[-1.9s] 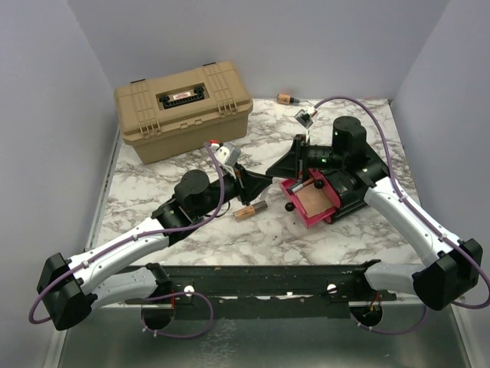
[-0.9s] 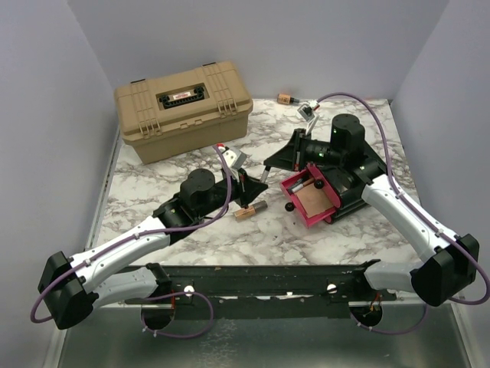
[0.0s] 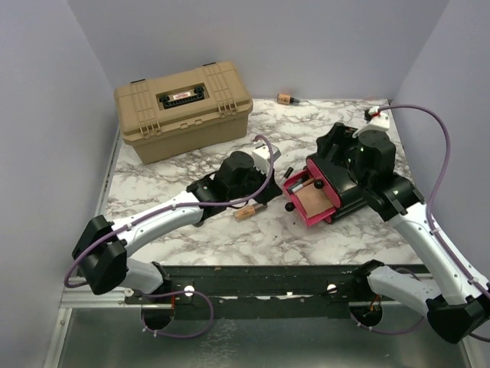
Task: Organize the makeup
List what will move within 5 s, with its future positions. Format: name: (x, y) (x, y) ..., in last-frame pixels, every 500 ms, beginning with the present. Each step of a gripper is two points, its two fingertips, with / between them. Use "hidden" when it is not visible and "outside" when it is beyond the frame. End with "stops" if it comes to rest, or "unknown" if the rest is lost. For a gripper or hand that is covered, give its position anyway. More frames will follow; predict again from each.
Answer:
clear lip gloss tube with black cap: (285, 177) (295, 183) (306, 183) (309, 185) (314, 195) (319, 202) (322, 207) (322, 208) (322, 208) hidden hidden
black makeup organizer with pink drawers: (349, 178) (349, 178) (349, 178) (349, 178) (349, 178) (349, 178) (349, 178) (349, 178) (350, 178) (359, 175) (366, 173)
pink drawer with black knob: (312, 198) (312, 198) (319, 195) (321, 194) (321, 194) (321, 194) (321, 194) (321, 194) (325, 193) (348, 183) (355, 181)
pink drawer with black knob: (337, 193) (337, 193) (337, 193) (337, 193) (337, 193) (337, 193) (337, 193) (337, 193) (338, 193) (344, 191) (351, 190)
robot's left gripper: (281, 191)/(281, 191) (291, 198)/(291, 198) (300, 196)/(300, 196) (303, 196)/(303, 196) (297, 194)/(306, 198) (289, 197)/(298, 201) (282, 203)/(291, 207) (290, 199)/(299, 203) (297, 199)/(305, 202) (324, 190)/(331, 193) (335, 187)/(342, 190)
robot's right gripper: (319, 138)/(344, 144) (335, 141)/(362, 150) (336, 142)/(363, 150) (336, 143)/(363, 151) (335, 143)/(363, 152) (337, 143)/(364, 151) (354, 143)/(380, 154) (368, 136)/(393, 146) (361, 133)/(384, 143) (358, 134)/(380, 144) (364, 104)/(387, 114)

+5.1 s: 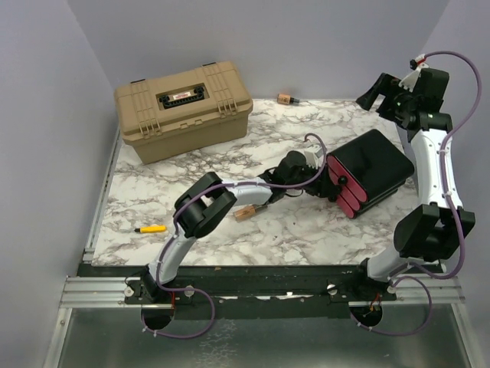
black makeup organizer with pink drawers: (367, 173) (367, 173) (367, 173) (368, 171) (374, 167) (377, 166) (381, 166) stops
pink drawer with black knob: (358, 181) (358, 181) (358, 181) (358, 179) (364, 174) (367, 173) (370, 170) stops
pink drawer with black knob: (353, 189) (353, 189) (353, 189) (354, 187) (359, 183) (362, 181) (365, 179) stops
robot's left gripper: (330, 187)/(338, 190) (310, 171)/(319, 174) (254, 145)/(266, 147) (238, 144)/(250, 145) (238, 149)/(250, 149) (238, 150)/(250, 151) (238, 150)/(249, 151) (251, 129)/(262, 130) (277, 101)/(287, 103) (275, 105)/(286, 108) (256, 109)/(269, 111)
robot's right gripper: (358, 101)/(379, 109) (309, 99)/(329, 105) (274, 82)/(294, 88) (271, 94)/(290, 97) (289, 89)/(307, 91) (283, 99)/(301, 99) (290, 101)/(307, 103) (291, 97)/(306, 102) (289, 92)/(300, 100) stops

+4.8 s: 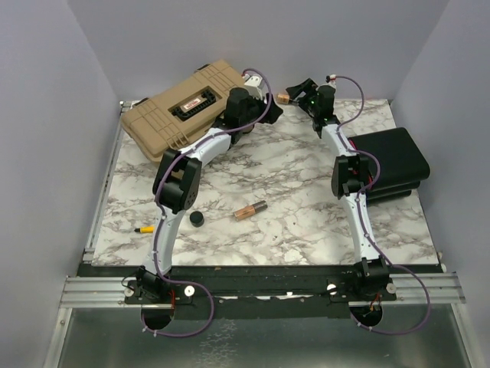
short foundation bottle with dark cap: (288, 100) (286, 101) (281, 105) (278, 108) (272, 116) (257, 141) (238, 179) (229, 187) stops
tan plastic toolbox: (189, 113) (169, 115) (168, 115) (167, 115) (167, 116) (169, 118) stops
robot's left gripper: (266, 107)/(278, 110) (245, 108)/(258, 109) (244, 110)/(257, 111) (244, 111)/(256, 112) (242, 118)/(254, 119) (228, 117)/(242, 118) (213, 138)/(228, 139) (205, 144)/(220, 144) (204, 147)/(220, 147) (204, 147)/(220, 147) (229, 143)/(245, 146)
robot's right gripper: (288, 90)/(298, 99) (286, 94)/(297, 102) (283, 105)/(294, 108) (277, 112)/(282, 112) (273, 118)/(276, 118) (262, 148)/(265, 147) (243, 190)/(246, 188) (235, 189)/(239, 187) (229, 198)/(235, 194) (225, 188)/(240, 179) (317, 109)/(339, 112)

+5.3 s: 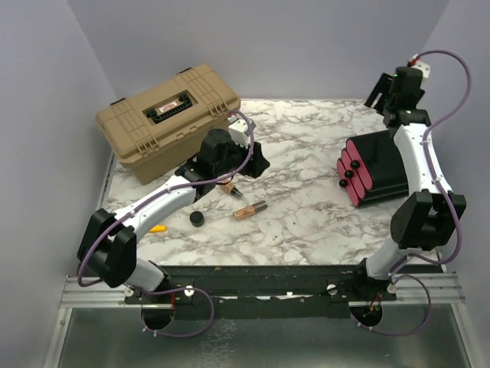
black makeup organizer with pink drawers: (383, 166) (383, 166) (383, 166) (380, 166) (371, 168) (363, 170) stops
pink drawer with black knob: (372, 169) (372, 169) (372, 169) (369, 170) (360, 172) (352, 175) stops
pink drawer with black knob: (367, 178) (367, 178) (367, 178) (364, 179) (355, 181) (347, 183) (345, 184) (342, 185) (329, 190) (322, 193) (320, 193)
robot's left gripper: (253, 156)/(268, 162) (248, 168)/(262, 172) (258, 165)/(273, 170) (273, 163)/(287, 169) (285, 166)/(298, 172) (309, 195)/(320, 203) (319, 187)/(327, 195) (319, 191)/(322, 195) (304, 199)/(308, 203) (298, 202)/(301, 206) (292, 199)/(296, 204)
robot's right gripper: (374, 99)/(396, 109) (384, 115)/(403, 126) (383, 115)/(403, 126) (393, 126)/(413, 138) (368, 128)/(386, 139) (358, 128)/(376, 137) (357, 129)/(375, 137) (357, 129)/(375, 137) (358, 129)/(376, 138) (357, 129)/(376, 139) (357, 120)/(378, 126)

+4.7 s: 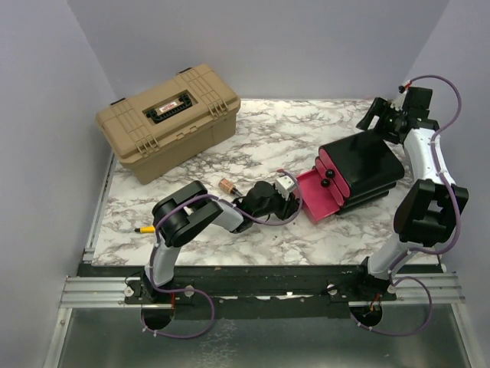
long beige foundation tube: hidden hidden hidden (251, 212) (251, 211) (256, 204) (288, 195) (310, 194) (320, 203) (322, 205) (318, 200)
robot's left gripper: (296, 202)/(300, 206) (293, 194)/(301, 203) (277, 191)/(286, 202) (251, 193)/(261, 204) (242, 208)/(249, 215) (248, 209)/(252, 214) (282, 187)/(286, 191) (303, 199)/(308, 201) (309, 195)/(316, 198) (303, 193)/(311, 197) (229, 174)/(240, 172)
robot's right gripper: (357, 126)/(377, 135) (357, 117)/(378, 122) (349, 108)/(372, 111) (347, 111)/(370, 114) (346, 114)/(368, 118) (346, 115)/(369, 119) (348, 115)/(371, 119) (347, 118)/(370, 122) stops

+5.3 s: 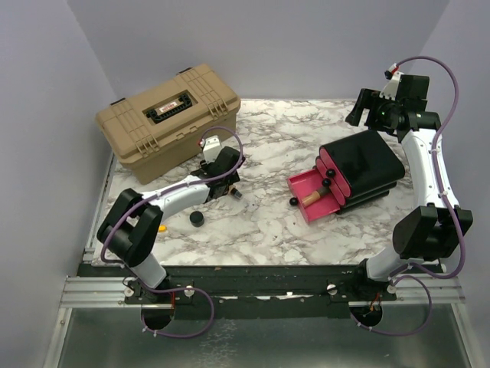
short foundation bottle with dark cap: (231, 190) (229, 192) (257, 182) (289, 179) (301, 182) (305, 183) stops
robot's left gripper: (220, 178)/(232, 174) (222, 187)/(231, 183) (257, 169)/(265, 168) (293, 172)/(300, 174) (312, 168)/(318, 172) (310, 176)/(319, 182) (304, 165)/(317, 172) (229, 179)/(250, 179) (190, 198)/(210, 190) (189, 215)/(208, 208) (200, 214)/(210, 211)
robot's right gripper: (348, 119)/(370, 123) (348, 119)/(370, 123) (348, 119)/(370, 123) (347, 120)/(370, 124) (347, 120)/(370, 124) (347, 120)/(370, 124) (348, 120)/(371, 125) (358, 125)/(383, 130) (359, 131)/(384, 137) (357, 131)/(381, 136) (356, 131)/(380, 136)

